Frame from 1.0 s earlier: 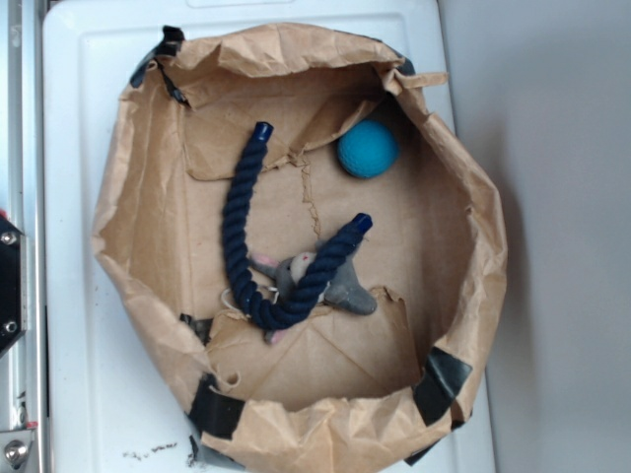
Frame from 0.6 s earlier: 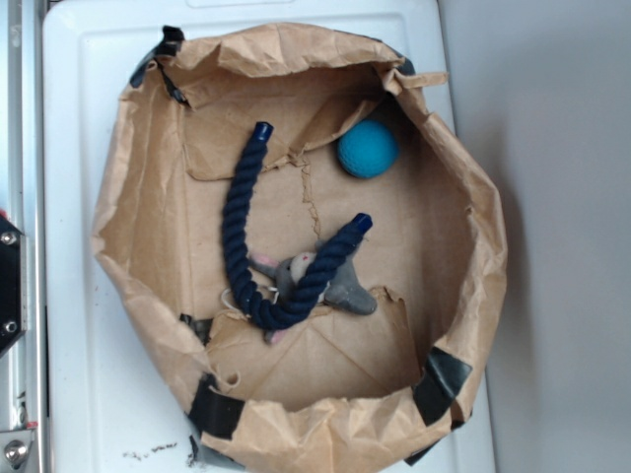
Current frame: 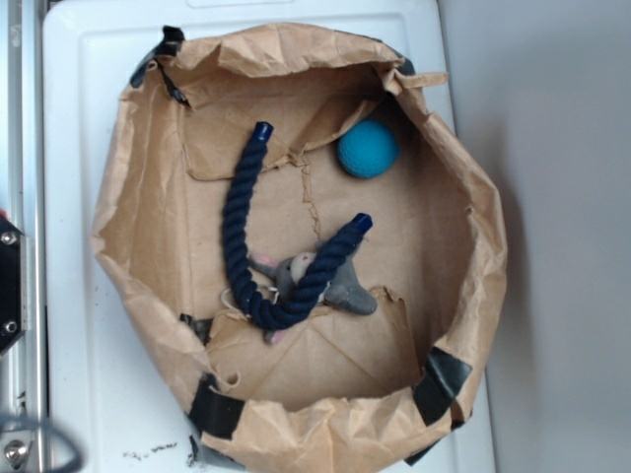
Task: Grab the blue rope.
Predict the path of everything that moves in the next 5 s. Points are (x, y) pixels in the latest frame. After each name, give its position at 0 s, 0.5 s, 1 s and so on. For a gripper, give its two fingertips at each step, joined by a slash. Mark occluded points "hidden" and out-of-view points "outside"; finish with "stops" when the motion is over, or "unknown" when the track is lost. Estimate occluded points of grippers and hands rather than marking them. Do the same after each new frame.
black robot gripper: outside (74, 320)/(74, 192) (35, 266)/(30, 138) (41, 264)/(35, 135) (47, 261)/(39, 133) (157, 272)/(150, 149) (237, 307)/(229, 187) (241, 330)/(200, 223) (246, 317)/(192, 215) (255, 315)/(200, 208) (282, 302)/(218, 197)

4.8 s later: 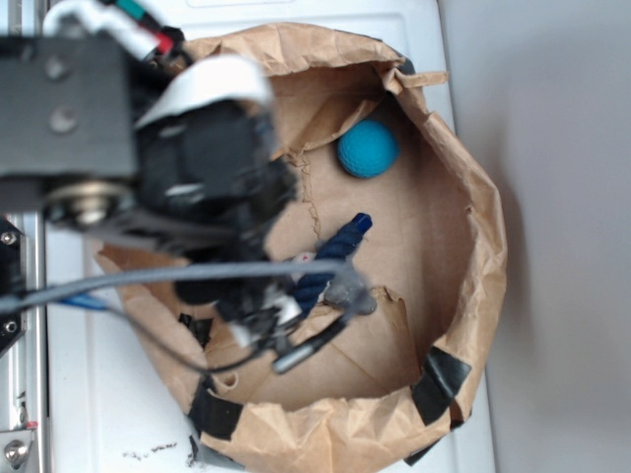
dark blue rope: (275, 248) (275, 248) (275, 248) (275, 248) (275, 248) (275, 249) (276, 250) (277, 252) (276, 253) (270, 260) (267, 266)
black robot gripper: (264, 313)/(207, 202) (309, 285)/(235, 190) (334, 267)/(252, 183) (328, 259)/(251, 180) (311, 233)/(238, 154) (289, 212)/(219, 140) (280, 228)/(212, 158) (271, 245)/(204, 176) (256, 248)/(202, 195) (241, 238)/(204, 203) (235, 235)/(203, 205)

